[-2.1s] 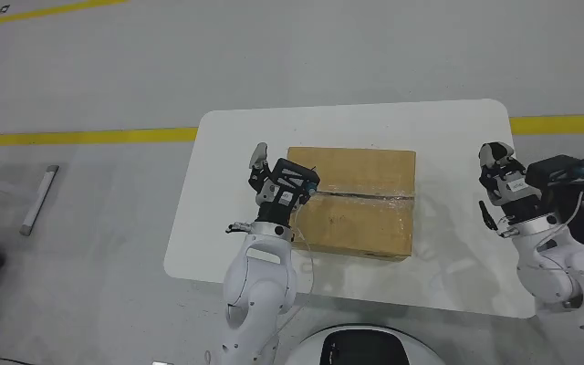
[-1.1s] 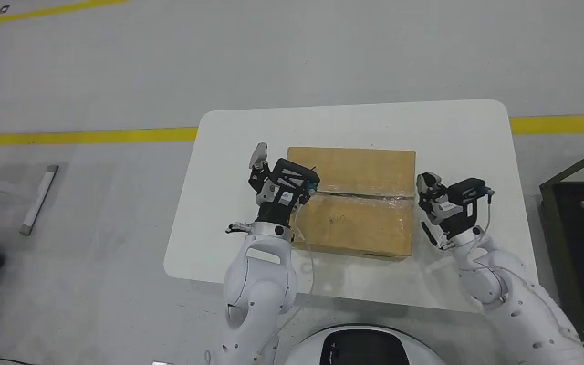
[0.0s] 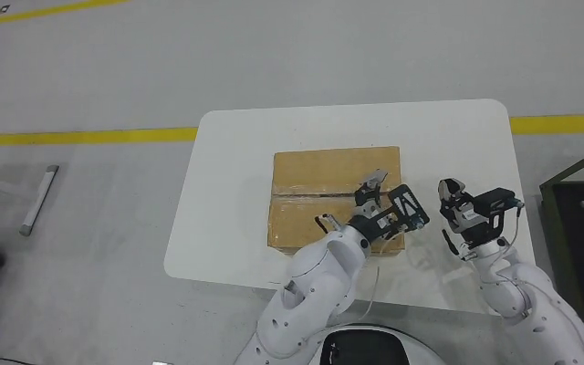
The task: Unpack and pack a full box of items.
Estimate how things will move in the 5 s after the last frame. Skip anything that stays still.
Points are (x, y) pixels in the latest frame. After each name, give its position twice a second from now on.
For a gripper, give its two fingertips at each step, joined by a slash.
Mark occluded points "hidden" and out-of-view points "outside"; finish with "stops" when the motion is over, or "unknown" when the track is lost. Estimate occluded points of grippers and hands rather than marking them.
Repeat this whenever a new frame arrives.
clear packing tape: (335, 195) (333, 195) (331, 194) (331, 194) (324, 192) (302, 189) (266, 187) (234, 184) (231, 186) (260, 194) (268, 194)
left gripper: (381, 170)/(386, 173) (376, 164)/(382, 166) (371, 164)/(376, 166) (371, 168)/(375, 170) (371, 174)/(376, 176) (335, 173)/(339, 175) (247, 173)/(251, 174) (179, 178)/(183, 178) (189, 170)/(193, 170) (274, 145)/(278, 147) (327, 151)/(331, 153)
right gripper: (442, 182)/(448, 179) (443, 184)/(450, 181) (443, 183)/(449, 180) (443, 181)/(449, 178) (440, 176)/(446, 173) (417, 162)/(424, 158) (380, 167)/(386, 163) (374, 172)/(379, 168) (387, 170)/(392, 167) (418, 164)/(424, 161) (425, 167)/(431, 164)

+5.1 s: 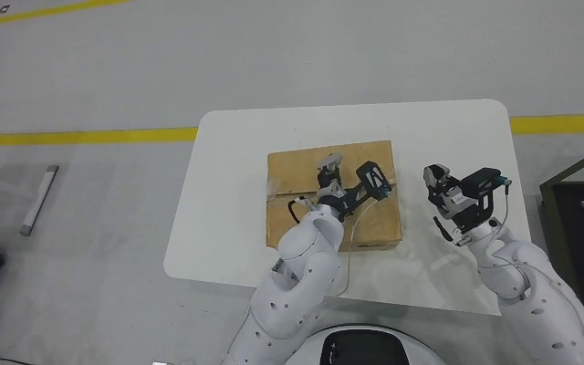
brown cardboard box: (333, 197) (337, 202) (341, 206) (343, 209) (343, 209) (343, 209) (342, 209) (341, 209) stops
left gripper: (336, 154)/(340, 156) (346, 149)/(351, 151) (355, 144)/(361, 146) (358, 117)/(363, 120) (342, 77)/(347, 79) (299, 113)/(304, 115) (276, 134)/(281, 136) (282, 132)/(286, 134) (287, 130)/(292, 133) (293, 126)/(298, 128) (309, 130)/(314, 132)
right gripper: (425, 168)/(432, 165) (426, 166)/(433, 163) (427, 164)/(434, 162) (432, 158)/(439, 155) (433, 147)/(440, 143) (401, 137)/(407, 133) (383, 148)/(389, 139) (386, 189)/(395, 170) (389, 231)/(401, 202) (397, 220)/(404, 205) (405, 211)/(410, 204)

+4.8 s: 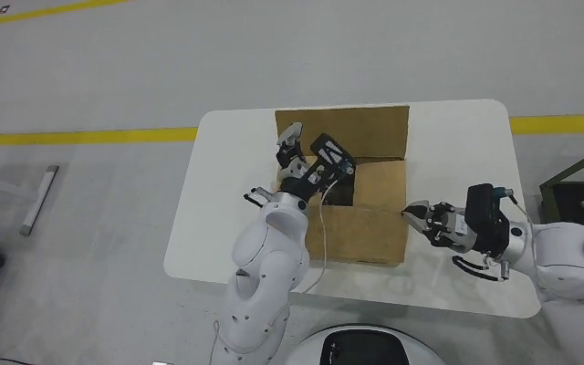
brown cardboard box: (339, 208) (336, 210) (334, 212) (334, 212) (335, 211) (338, 210) (324, 218) (319, 222) (317, 220) (305, 213) (305, 211)
clear packing tape: hidden hidden hidden hidden hidden hidden (250, 220) hidden (248, 220) (237, 216) (240, 208)
clear plastic bottle: hidden hidden hidden hidden (340, 232) (344, 231) (324, 237) (318, 240) (316, 238) (309, 230) (308, 226)
left gripper: (297, 123)/(302, 125) (327, 140)/(332, 143) (343, 149)/(348, 152) (337, 146)/(343, 149) (332, 144)/(337, 147) (325, 142)/(330, 145) (307, 141)/(312, 143) (277, 150)/(281, 152) (277, 173)/(282, 174) (278, 173)/(282, 175) (283, 172)/(287, 174)
right gripper: (401, 214)/(406, 207) (411, 206)/(415, 199) (414, 207)/(418, 199) (408, 219)/(411, 213) (405, 223)/(409, 218) (418, 193)/(422, 188) (397, 223)/(401, 217) (416, 194)/(421, 189) (411, 179)/(416, 174) (412, 181)/(417, 175) (409, 177)/(415, 171)

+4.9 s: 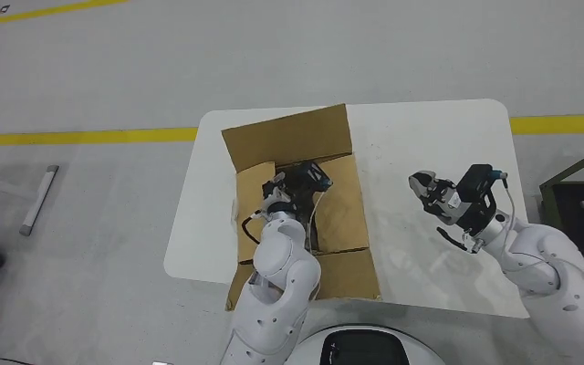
brown cardboard box: (299, 209) (327, 217) (334, 219) (335, 219) (335, 219) (335, 219) (335, 219) (335, 219) (320, 212) (314, 207) (313, 206)
clear packing tape: (234, 212) (266, 192) hidden hidden hidden hidden hidden hidden hidden hidden hidden
clear plastic bottle: (304, 225) (322, 228) (326, 229) (327, 229) (327, 229) (327, 229) (327, 229) (327, 229) (316, 225) (312, 221) (311, 221)
small white spray bottle: hidden (312, 211) (313, 211) (313, 211) (313, 211) (313, 211) (313, 211) (313, 211) (298, 211) hidden (284, 210)
left gripper: (279, 173)/(284, 175) (296, 167)/(301, 168) (284, 145)/(288, 147) (259, 124)/(264, 126) (244, 119)/(249, 121) (233, 118)/(238, 121) (229, 121)/(235, 124) (225, 124)/(231, 127) (221, 130)/(226, 132) (264, 128)/(306, 157) (328, 157)/(380, 179)
right gripper: (410, 178)/(415, 172) (407, 171)/(413, 165) (387, 179)/(393, 173) (372, 186)/(378, 180) (371, 187)/(377, 181) (374, 191)/(379, 185) (390, 204)/(395, 198) (406, 216)/(411, 211) (387, 192)/(392, 187) (397, 171)/(404, 166) (421, 169)/(427, 165)

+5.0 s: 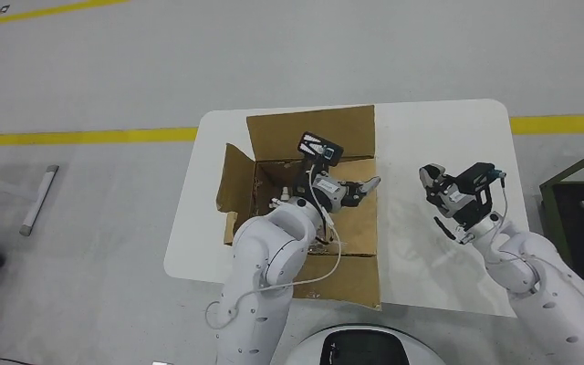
brown cardboard box: (313, 206) (313, 206) (313, 206) (313, 206) (314, 207) (315, 208) (315, 208) (315, 208) (320, 206) (328, 201) (337, 197)
clear plastic bottle: (311, 221) (311, 221) (311, 221) (311, 221) (313, 223) (314, 224) (314, 224) (314, 224) (318, 222) (325, 219) (333, 215)
small white spray bottle: (284, 210) hidden (284, 210) (284, 210) (283, 212) (283, 213) hidden hidden hidden hidden (296, 205)
round metal flange: hidden hidden hidden hidden hidden (344, 227) (344, 227) (344, 227) (348, 225) (355, 221) (363, 217)
left gripper: (328, 157)/(380, 179) (317, 162)/(369, 171) (316, 180)/(347, 175) (331, 188)/(360, 184) (355, 177)/(389, 180) (360, 170)/(402, 180) (337, 167)/(388, 186) (299, 173)/(348, 193) (287, 179)/(334, 196) (300, 180)/(348, 196) (312, 181)/(361, 196)
right gripper: (421, 169)/(427, 165) (415, 172)/(422, 168) (400, 186)/(407, 181) (387, 193)/(395, 188) (399, 181)/(415, 172) (415, 174)/(434, 162) (437, 174)/(452, 159) (417, 187)/(440, 166) (414, 190)/(439, 169) (438, 182)/(459, 165) (463, 174)/(480, 161)

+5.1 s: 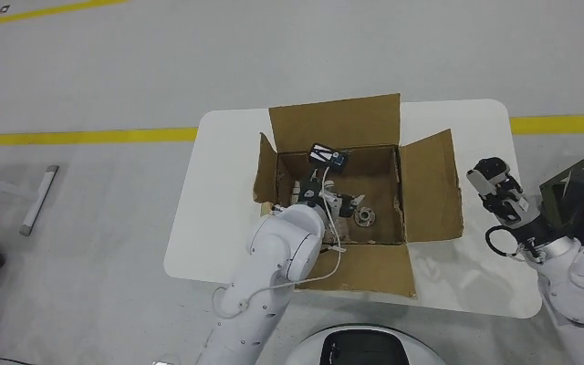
clear plastic bottle: (334, 214) hidden hidden hidden (324, 205) (307, 178) (240, 165) (223, 203) (241, 225) (247, 227) (248, 227)
left gripper: (315, 182)/(364, 196) (312, 192)/(356, 203) (310, 202)/(347, 211) (308, 208)/(340, 215) (308, 197)/(338, 205) (289, 172)/(322, 180) (222, 161)/(259, 167) (207, 193)/(237, 197) (222, 216)/(253, 219) (217, 210)/(261, 213) (209, 202)/(260, 203)
right gripper: (468, 172)/(484, 161) (465, 174)/(481, 161) (462, 176)/(478, 162) (459, 177)/(476, 164) (462, 172)/(474, 167) (468, 170)/(482, 162) (467, 173)/(489, 160) (463, 175)/(488, 161) (464, 173)/(491, 155) (449, 167)/(481, 136) (360, 183)/(391, 146)

